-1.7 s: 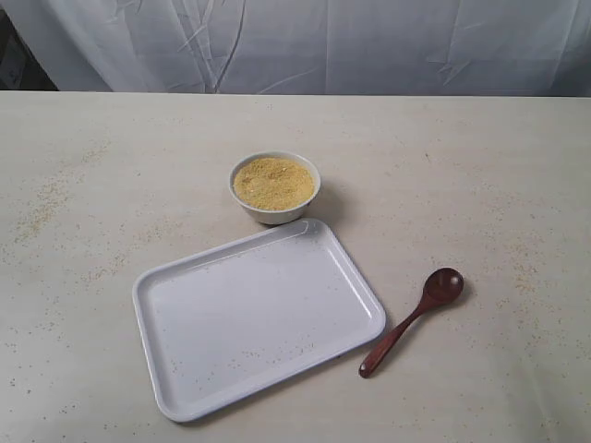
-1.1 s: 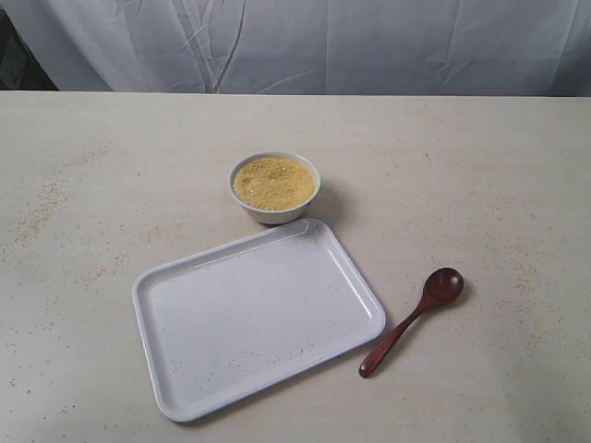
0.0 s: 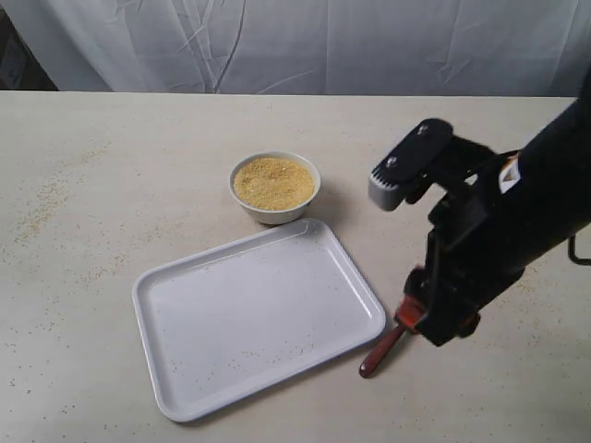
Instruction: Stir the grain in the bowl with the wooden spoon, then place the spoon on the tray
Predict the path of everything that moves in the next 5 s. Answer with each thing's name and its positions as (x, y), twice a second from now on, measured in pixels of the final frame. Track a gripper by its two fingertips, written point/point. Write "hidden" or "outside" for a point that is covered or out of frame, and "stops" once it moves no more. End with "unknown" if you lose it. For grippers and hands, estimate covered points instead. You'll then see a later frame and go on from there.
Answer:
dark red wooden spoon: (414, 318) (414, 318) (414, 318) (414, 317) (416, 315) (437, 317) (449, 317) (455, 293) hidden hidden hidden
white rectangular tray: (258, 317) (258, 317) (258, 317) (273, 303) (285, 292) (313, 292) (328, 290) stops
robot's right gripper: (399, 315)/(429, 262) (370, 292)/(454, 296) (378, 283)/(457, 313) (404, 311)/(424, 319) (413, 310)/(422, 314) (432, 311)/(442, 315) (447, 316)/(458, 319) (442, 295)/(453, 296) (364, 142)/(371, 134) (319, 174)/(319, 166) (304, 193)/(303, 184)

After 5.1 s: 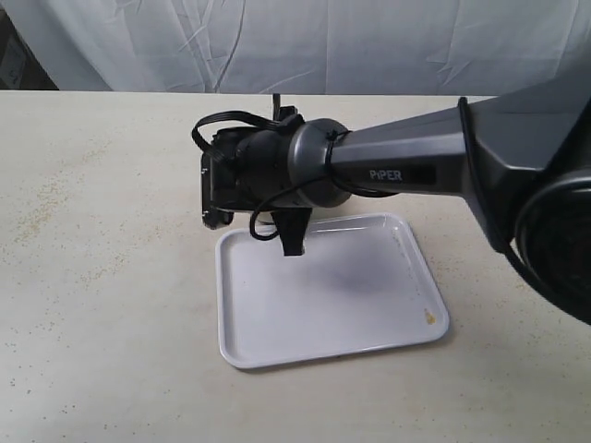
dark red wooden spoon: hidden hidden hidden hidden hidden hidden (316, 153) hidden (363, 198) (346, 255) (341, 286)
robot's right gripper: (305, 193)/(304, 184) (302, 154)/(301, 144) (329, 171)/(328, 162) (303, 186)/(301, 177) (314, 152)/(312, 144) (323, 173)/(322, 165) (303, 180)/(301, 172) (323, 147)/(322, 138) (310, 122)/(316, 113) (331, 256)/(338, 251) (306, 244)/(345, 221)

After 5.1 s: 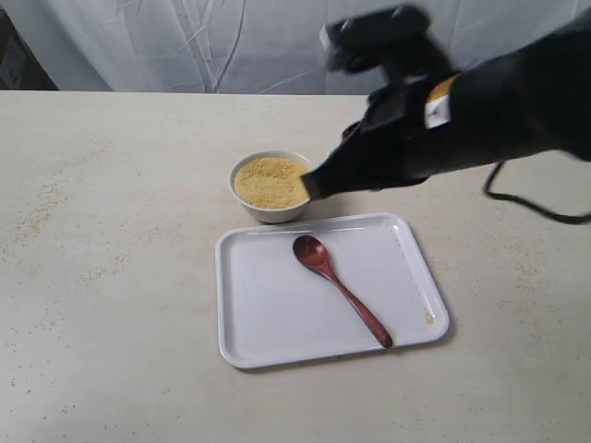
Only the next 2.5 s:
robot's right gripper: (336, 157)/(345, 152) (528, 280)/(537, 272) outside outside stops

